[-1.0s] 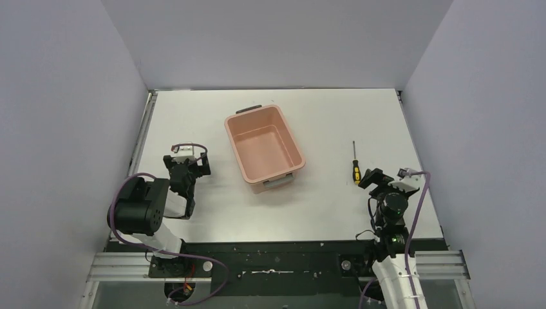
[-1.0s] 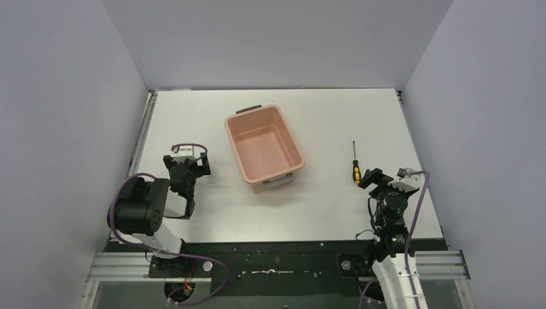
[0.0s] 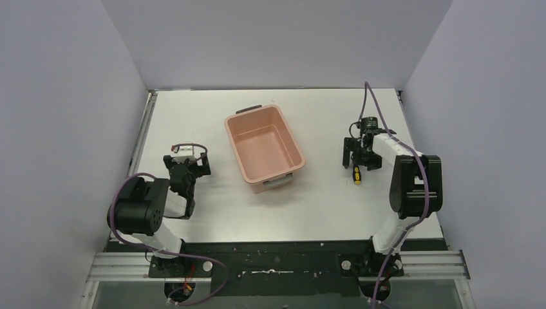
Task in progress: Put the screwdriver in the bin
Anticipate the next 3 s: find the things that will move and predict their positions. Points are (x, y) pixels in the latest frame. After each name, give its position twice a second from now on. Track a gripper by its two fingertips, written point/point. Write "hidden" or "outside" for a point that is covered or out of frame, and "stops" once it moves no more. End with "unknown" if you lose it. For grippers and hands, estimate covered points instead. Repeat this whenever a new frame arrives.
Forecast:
screwdriver with yellow and black handle: (356, 165) (360, 151) (332, 124) (270, 139) (270, 158) stops
right gripper: (346, 166)/(373, 168) (358, 155)/(365, 155) (330, 129)/(338, 128) (269, 147)/(277, 144) (265, 166)/(277, 162) (268, 152)/(298, 146) (327, 129)/(374, 128)

